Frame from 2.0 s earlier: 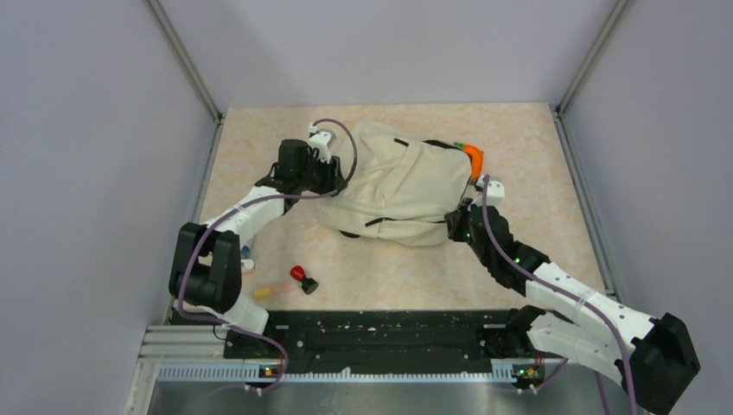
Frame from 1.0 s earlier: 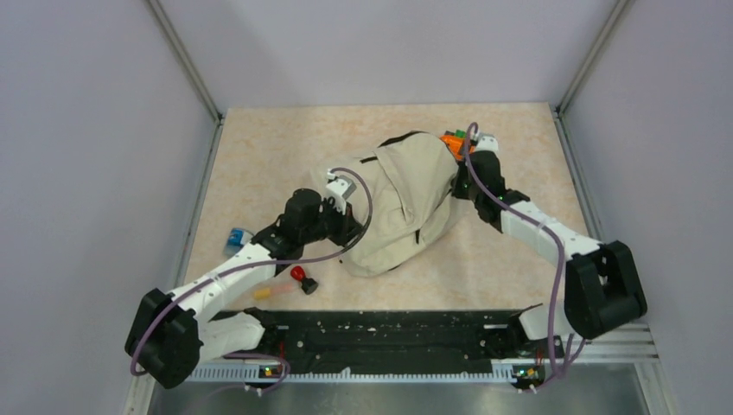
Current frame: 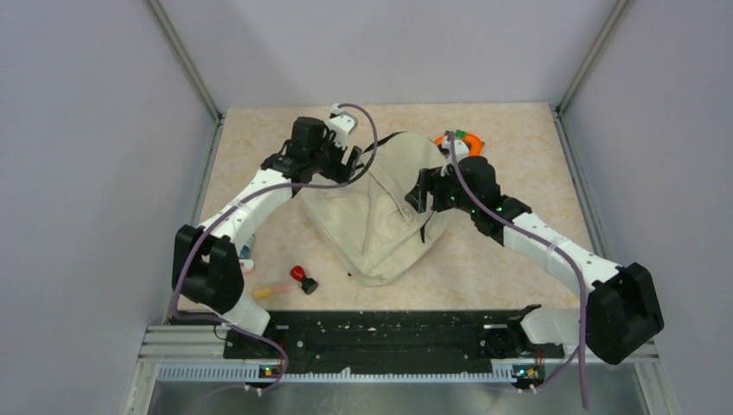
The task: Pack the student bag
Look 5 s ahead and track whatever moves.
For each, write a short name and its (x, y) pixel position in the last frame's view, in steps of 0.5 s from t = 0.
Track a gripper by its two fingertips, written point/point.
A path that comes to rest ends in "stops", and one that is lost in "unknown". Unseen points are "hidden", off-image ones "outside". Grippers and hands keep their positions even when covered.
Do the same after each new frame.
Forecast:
robot's left gripper: (330, 157)/(353, 172) (340, 155)/(355, 168) (350, 162)/(357, 169) (355, 168)/(356, 168) (358, 168)/(358, 168) (357, 170)/(358, 172) (359, 178)/(359, 178) (370, 190)/(370, 190) (377, 188)/(377, 188) (383, 195)/(383, 195) (389, 208)/(392, 209)
robot's right gripper: (407, 196)/(429, 191) (399, 205)/(420, 199) (397, 207)/(418, 202) (397, 207)/(417, 202) (395, 208)/(416, 203) (391, 208)/(411, 204) (390, 208)/(410, 204) (385, 199)/(405, 195) (381, 193)/(401, 190) (393, 187)/(415, 182) (398, 198)/(417, 197)

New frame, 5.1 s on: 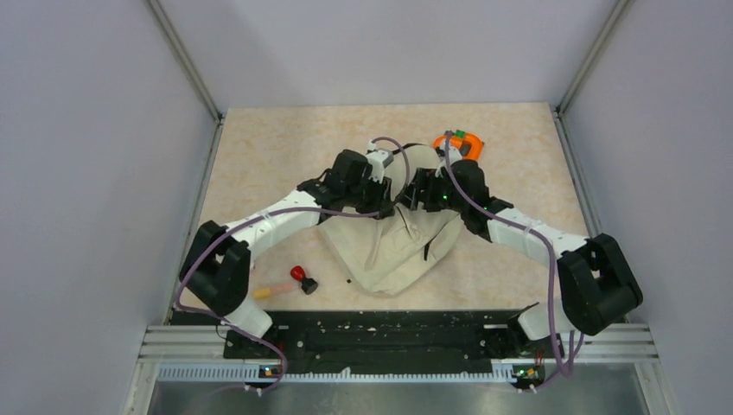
robot's left gripper: (385, 209)/(394, 213) (342, 180)/(365, 185) (344, 172)/(365, 176) (354, 174)/(370, 178) (364, 176)/(365, 176) (365, 176)/(365, 176) (365, 176)/(365, 176) (365, 175)/(365, 175) (365, 175)/(365, 175) stops
robot's right gripper: (396, 197)/(415, 197) (385, 194)/(402, 191) (374, 199)/(391, 195) (372, 196)/(387, 195) (367, 188)/(382, 186) (366, 189)/(380, 186) (369, 187)/(375, 186) (376, 187)/(377, 187) (379, 187)/(380, 187) (384, 212)/(385, 212) (401, 241)/(401, 241)

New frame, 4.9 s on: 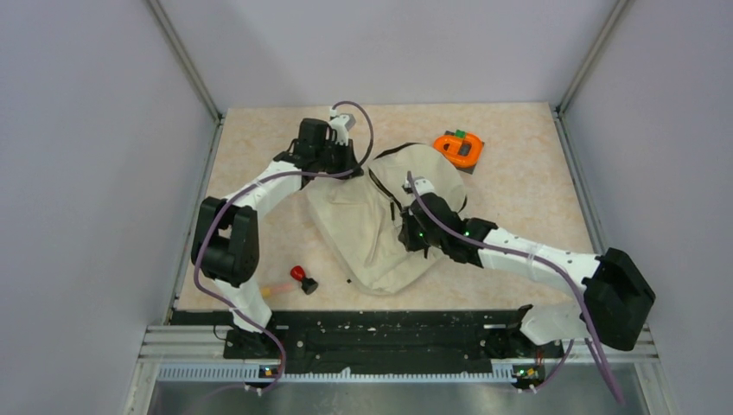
robot's left gripper: (361, 172)/(361, 172) (360, 168)/(360, 168) (360, 168)/(360, 168) (360, 168)/(360, 168) (359, 168)/(359, 168) (360, 171)/(360, 171) (340, 152)/(356, 156) (350, 163)/(369, 163) (359, 176)/(380, 175) (362, 177)/(384, 176) (362, 181)/(385, 181)
robot's right gripper: (399, 237)/(400, 237) (400, 240)/(407, 239) (387, 211)/(395, 209) (392, 204)/(393, 204) (404, 218)/(404, 218) (410, 238)/(410, 238) (391, 206)/(411, 200) (389, 197)/(405, 190) (394, 189)/(410, 183) (397, 188)/(412, 183) (383, 202)/(399, 195)

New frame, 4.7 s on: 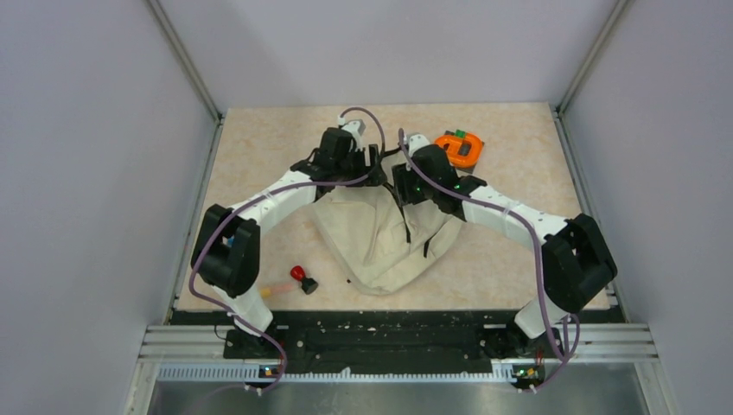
robot's left gripper: (364, 179)/(386, 179) (362, 187)/(383, 186) (365, 191)/(386, 191) (360, 188)/(383, 187) (357, 186)/(381, 185) (356, 185)/(380, 184) (355, 184)/(379, 183) (347, 178)/(372, 178) (365, 190)/(388, 190) (376, 193)/(403, 195) (375, 195)/(375, 195)
robot's right gripper: (394, 194)/(409, 188) (380, 204)/(395, 196) (387, 202)/(403, 195) (395, 192)/(409, 187) (395, 196)/(408, 190) (397, 199)/(410, 193) (395, 206)/(411, 197) (393, 210)/(408, 202) (409, 193)/(410, 193) stops

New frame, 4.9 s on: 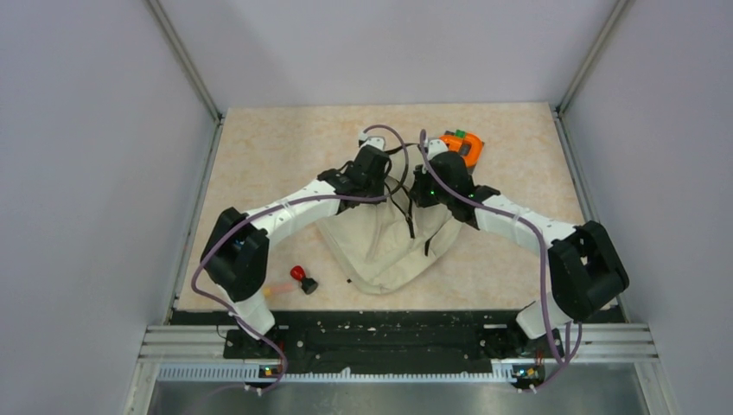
red and black stamp: (304, 280) (304, 280) (304, 280) (304, 280) (304, 280) (304, 280) (304, 280) hidden hidden hidden (383, 195)
robot's left gripper: (377, 195)/(377, 195) (362, 187)/(362, 187) (356, 195)/(370, 196) (318, 213)/(345, 210) (293, 283)/(318, 270) (302, 293)/(323, 280) (302, 287)/(315, 280) (302, 265)/(315, 259) (343, 214)/(355, 218) (373, 213)/(382, 221) (377, 212)/(386, 221)
robot's right gripper: (411, 193)/(411, 193) (415, 190)/(415, 190) (408, 193)/(420, 190) (408, 181)/(430, 174) (413, 185)/(437, 178) (413, 186)/(437, 178) (412, 187)/(435, 179) (413, 187)/(435, 178) (393, 189)/(411, 181) (372, 198)/(388, 191) (365, 202)/(374, 197)

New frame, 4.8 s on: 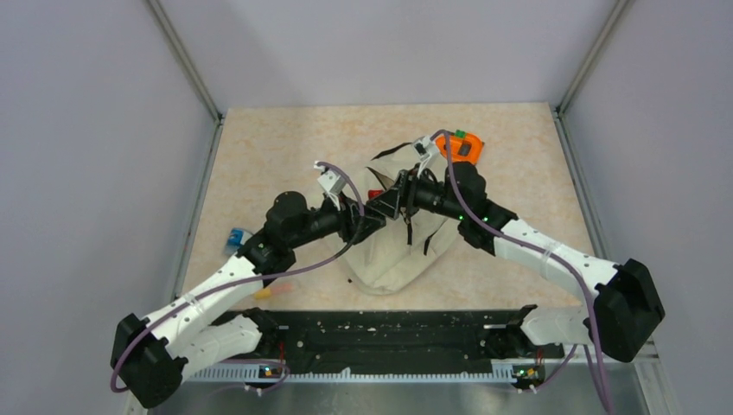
red and black stamp: (379, 198) (390, 187) (402, 177) (401, 178) (396, 184) (387, 192) (386, 195) hidden hidden hidden hidden
robot's left gripper: (376, 212)/(385, 221) (374, 207)/(389, 220) (338, 198)/(363, 203) (300, 207)/(325, 203) (296, 212)/(321, 207) (296, 215)/(321, 209) (296, 221)/(321, 213) (292, 228)/(317, 218) (247, 235)/(265, 210) (225, 256)/(238, 226) (229, 255)/(242, 226)
robot's right gripper: (367, 202)/(378, 196) (368, 198)/(374, 195) (396, 168)/(404, 165) (398, 174)/(407, 171) (385, 178)/(394, 174) (377, 196)/(384, 192) (373, 201)/(385, 197) (382, 186)/(401, 177) (398, 186)/(420, 174) (396, 193)/(418, 181) (393, 194)/(413, 183)

